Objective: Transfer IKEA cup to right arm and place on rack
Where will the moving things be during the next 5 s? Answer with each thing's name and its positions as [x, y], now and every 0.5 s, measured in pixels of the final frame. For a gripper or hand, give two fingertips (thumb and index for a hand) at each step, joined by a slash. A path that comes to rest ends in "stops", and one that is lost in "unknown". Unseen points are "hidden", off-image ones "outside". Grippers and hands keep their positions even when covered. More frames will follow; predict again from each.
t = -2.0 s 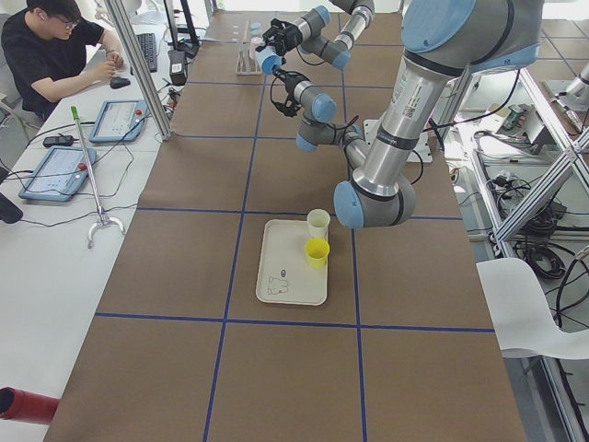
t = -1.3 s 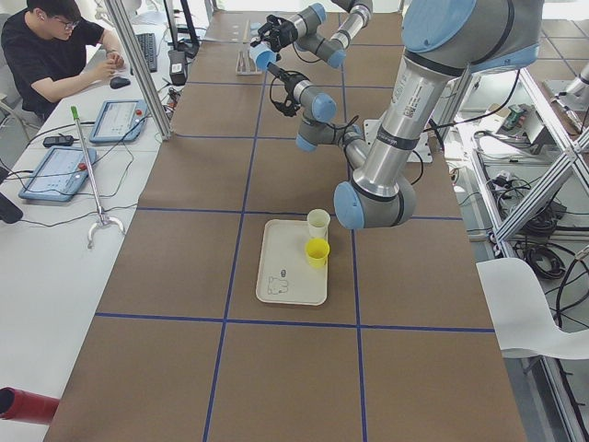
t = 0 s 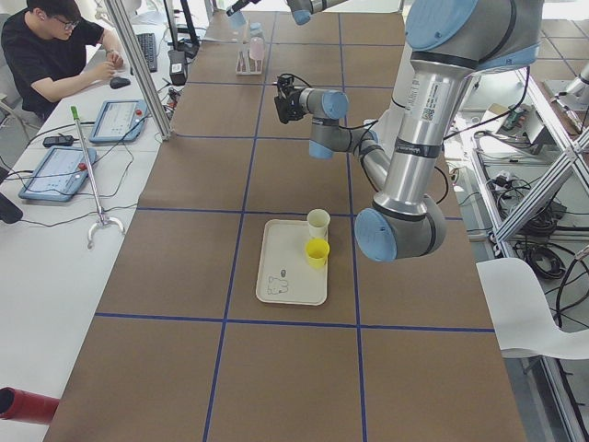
light blue cup: [237, 19] [235, 18] [234, 16] [235, 17] [237, 20] [238, 24] [237, 29] stops
robot's left gripper: [282, 108]/[276, 84] [283, 118]/[278, 93] [283, 119]/[278, 95] [283, 119]/[278, 95] [283, 119]/[278, 95] [283, 119]/[278, 95] [284, 118]/[278, 94] [281, 118]/[277, 93] [270, 156]/[272, 130] [282, 212]/[292, 188] [292, 253]/[304, 230]
robot's right gripper: [228, 17]/[232, 16] [227, 13]/[230, 8] [226, 17]/[229, 11] [228, 19]/[230, 12] [229, 22]/[231, 15] [230, 25]/[232, 18] [232, 22]/[233, 13] [230, 8]/[231, 2] [230, 2]/[233, 1] [238, 14]/[242, 19] [246, 32]/[251, 38]

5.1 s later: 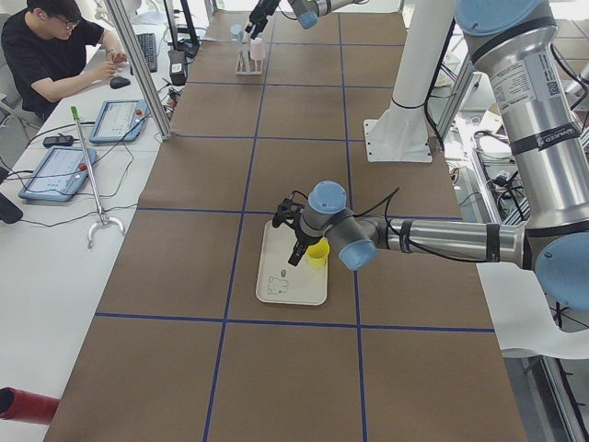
yellow cup: [317, 253] [317, 253] [317, 253] [314, 253] [300, 253] [283, 245] [249, 202] [234, 160] [240, 120] [246, 86] [252, 75]
robot's left gripper: [293, 261]/[305, 238] [298, 276]/[309, 253] [304, 273]/[316, 251] [309, 267]/[315, 256] [311, 262]/[312, 262] [274, 257]/[274, 257] [234, 217]/[234, 217] [243, 158]/[242, 158] [252, 113]/[251, 112] [253, 94]/[253, 94] [260, 83]/[260, 83]
robot's right gripper: [247, 34]/[252, 41] [249, 37]/[254, 43] [250, 38]/[255, 44] [250, 38]/[255, 44] [250, 38]/[255, 44] [250, 38]/[254, 44] [250, 39]/[254, 45] [248, 45]/[254, 53] [253, 56]/[259, 69] [258, 53]/[264, 70] [257, 51]/[263, 69]

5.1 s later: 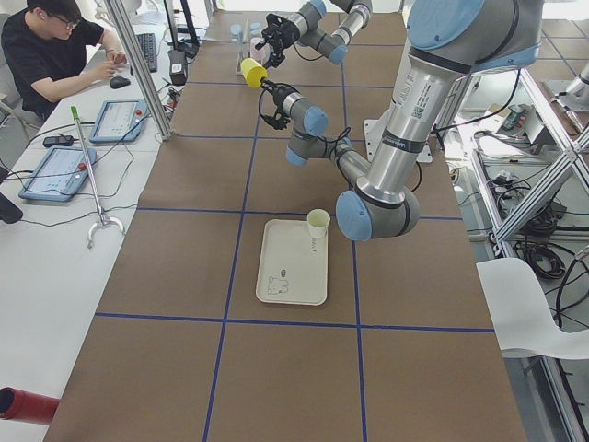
yellow cup: [253, 73] [258, 68] [263, 63] [263, 63] [264, 63] [264, 62] [260, 61] [252, 51] [243, 41] [237, 34] [231, 29]
robot's left gripper: [263, 80]/[262, 80] [269, 74]/[269, 73] [272, 70]/[272, 69] [273, 70]/[273, 70] [274, 70]/[274, 70] [278, 72]/[272, 68] [285, 77]/[271, 65] [286, 78]/[272, 64] [274, 90]/[262, 72] [252, 105]/[242, 80] [245, 117]/[237, 89]
robot's right gripper: [257, 51]/[263, 69] [256, 51]/[262, 70] [256, 52]/[263, 70] [257, 53]/[264, 71] [257, 53]/[264, 71] [255, 56]/[261, 70] [253, 55]/[258, 69] [243, 44]/[248, 58] [235, 34]/[239, 46] [227, 28]/[232, 33] [218, 21]/[223, 18]

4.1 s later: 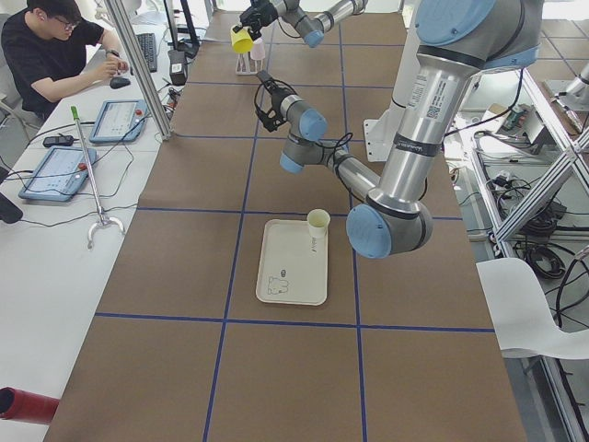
yellow cup: [241, 39] [235, 33] [229, 27] [223, 22] [226, 23] [230, 26] [233, 28] [234, 30] [236, 32] [235, 36] [235, 40]
robot's left gripper: [270, 94]/[258, 75] [248, 108]/[239, 82] [245, 117]/[237, 90] [245, 119]/[238, 92] stops
robot's right gripper: [234, 34]/[238, 44] [225, 27]/[230, 29] [217, 21]/[222, 16] [218, 24]/[221, 18] [223, 26]/[226, 19] [228, 29]/[230, 22] [229, 34]/[231, 26] [230, 38]/[232, 30] [232, 36]/[234, 28] [232, 32]/[234, 24] [233, 32]/[236, 21]

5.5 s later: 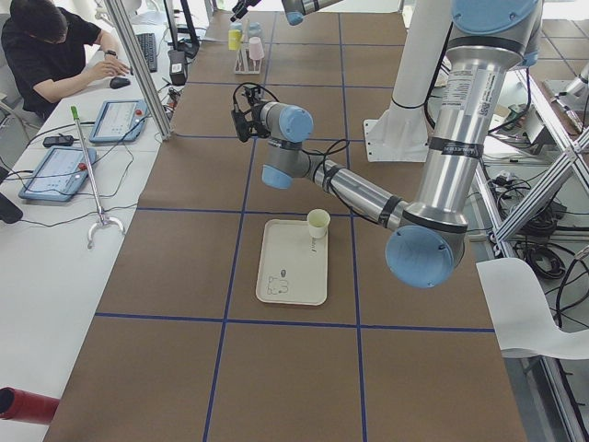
pale cream cup: [318, 224] [318, 224] hidden [318, 224] [318, 224] [318, 224] [318, 224] [318, 224] [318, 222] [316, 219] [304, 209]
human hand on the left: [116, 65]/[126, 71] [114, 66]/[124, 72] [104, 61]/[113, 66] [71, 75]/[78, 80] [49, 72]/[55, 76] [41, 56]/[46, 60] stops
human hand on the right: [118, 64]/[129, 71] [118, 64]/[129, 71] [113, 64]/[124, 71] [91, 64]/[97, 69] [75, 55]/[75, 59] [69, 44]/[64, 46] [68, 43]/[63, 47] [67, 42]/[63, 47] stops
robot's left gripper: [253, 123]/[245, 95] [261, 153]/[258, 123] [279, 190]/[278, 161] [304, 209]/[303, 182] [316, 227]/[313, 201] [318, 237]/[316, 213] [318, 237]/[317, 216] [319, 239]/[317, 221] [318, 234]/[318, 226] [317, 230]/[317, 229] [315, 224]/[315, 223]
robot's right gripper: [232, 23]/[234, 14] [236, 8]/[237, 1] [249, 13]/[249, 8] [258, 21]/[256, 18] [258, 25]/[259, 23] stops

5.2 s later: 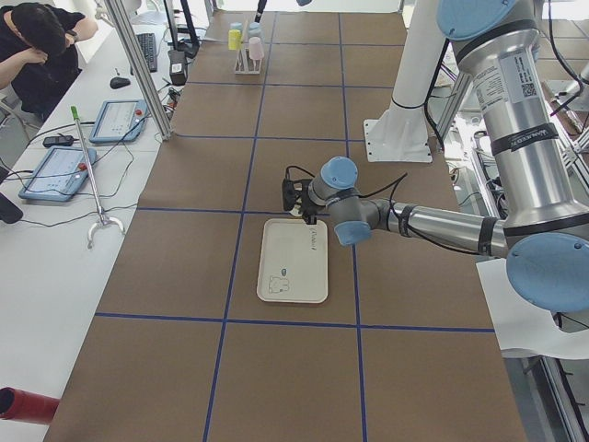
pale cream cup: [298, 204] [269, 172] [239, 140] [231, 110] [231, 80] [239, 69] [250, 63] [256, 60] [259, 59] stops
human hand on the left: [41, 52]/[47, 56] [42, 52]/[48, 56] [42, 52]/[49, 56] [44, 53]/[50, 57] [46, 54]/[52, 59] [46, 55]/[53, 59] [47, 55]/[53, 60] [46, 59]/[52, 63] [45, 65]/[51, 68] [43, 67]/[48, 70] [36, 58]/[42, 61]
human hand on the right: [69, 38]/[65, 43] [69, 38]/[66, 43] [70, 38]/[66, 43] [71, 39]/[67, 45] [72, 41]/[69, 47] [73, 42]/[69, 48] [74, 42]/[70, 49] [71, 49]/[70, 56] [69, 58]/[71, 66] [66, 62]/[70, 70] [66, 48]/[66, 54]
robot's left gripper: [302, 212]/[302, 212] [264, 177]/[264, 177] [243, 148]/[242, 147] [234, 117]/[233, 116] [238, 84]/[238, 83] [247, 80]/[246, 79] [260, 71]/[260, 70] [266, 68]/[266, 67] [269, 65]/[269, 64] [272, 65]/[272, 65] [274, 66]/[272, 64]
robot's right gripper: [257, 24]/[258, 23] [246, 23]/[250, 25] [239, 35]/[246, 41] [242, 35]/[250, 48] [249, 34]/[256, 52] [258, 45]/[264, 64] [256, 48]/[262, 67] [253, 48]/[260, 67] stops

